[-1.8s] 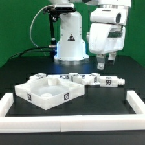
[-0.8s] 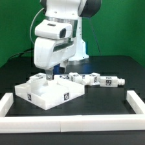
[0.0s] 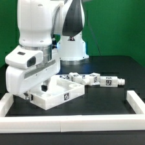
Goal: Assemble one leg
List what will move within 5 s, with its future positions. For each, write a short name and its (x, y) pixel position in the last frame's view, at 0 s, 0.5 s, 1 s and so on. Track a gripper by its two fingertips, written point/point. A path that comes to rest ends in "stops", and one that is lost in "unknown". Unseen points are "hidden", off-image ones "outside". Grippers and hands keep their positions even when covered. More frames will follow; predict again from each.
white square tabletop: (50, 92) (51, 90) (78, 96) (94, 100) (101, 102) (107, 104) stops
gripper: (29, 100)/(42, 91) (35, 96)/(36, 95) (55, 98)/(57, 97) (68, 102)/(70, 102) (71, 104)/(73, 104) (74, 106)/(77, 107) (65, 99)/(83, 101) (68, 75)/(90, 78) (67, 69)/(87, 71) (70, 69)/(89, 71) (69, 71)/(86, 68)

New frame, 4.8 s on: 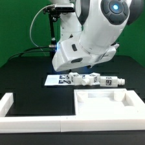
white tagged table leg A: (76, 79) (76, 79) (76, 79) (76, 79) (76, 78) (79, 64) (85, 65) (108, 64) (123, 69) (129, 76) (131, 83)
gripper: (69, 71)/(86, 68) (68, 73)/(85, 70) (65, 72)/(81, 70) (64, 76)/(80, 75) (69, 75)/(76, 75) (73, 62)/(82, 61) (85, 63)/(94, 62) (100, 63)/(110, 62) (115, 69)/(125, 68) (122, 72)/(132, 72) (123, 86)/(133, 85)

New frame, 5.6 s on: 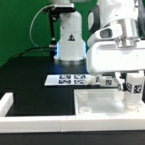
white tagged table leg A: (134, 91) (133, 95) (132, 96) (131, 96) stops
gripper: (125, 91)/(135, 90) (124, 95)/(134, 94) (124, 96)/(134, 95) (118, 96)/(139, 94) (117, 85)/(142, 82) (121, 93)/(144, 90) (127, 93)/(139, 92) (123, 94)/(132, 96) (123, 92)/(135, 96) (121, 87)/outside (113, 89)/(140, 89)

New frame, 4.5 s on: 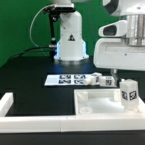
gripper: (121, 87)/outside (113, 89)/(140, 89) (119, 90)/(139, 89) (126, 90)/(138, 91) (133, 90)/(142, 92) (128, 89)/outside (121, 89)/outside (123, 92)/(143, 91) (126, 91)/(139, 93) (125, 91)/(134, 94) (123, 90)/outside

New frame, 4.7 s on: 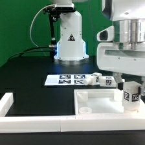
gripper: (125, 91)/(137, 94) (122, 90)/outside (123, 91)/outside (128, 90)/(140, 91) (126, 90)/(134, 93) (122, 89)/(139, 93) (119, 88)/outside (123, 90)/(143, 91) (128, 90)/(139, 92) (129, 90)/(133, 93) (121, 90)/(143, 95)

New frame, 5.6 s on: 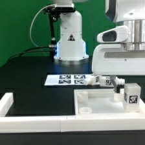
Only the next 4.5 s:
white square tabletop: (107, 104) (107, 104) (107, 104) (107, 104) (107, 104) (107, 104) (107, 104) (105, 103) (98, 101) (100, 102)
white tagged table leg A: (132, 99) (132, 99) (131, 99) (131, 99) (131, 99) (132, 99) (131, 99) (129, 99) (121, 99) (122, 99)
gripper: (121, 93)/outside (127, 93)/(139, 94) (126, 92)/(134, 95) (128, 92)/(132, 95) (129, 92)/(132, 95) (122, 90)/(143, 95) (117, 92)/(144, 95) (121, 92)/(138, 95) (113, 92)/(123, 96) (112, 91)/(123, 94)

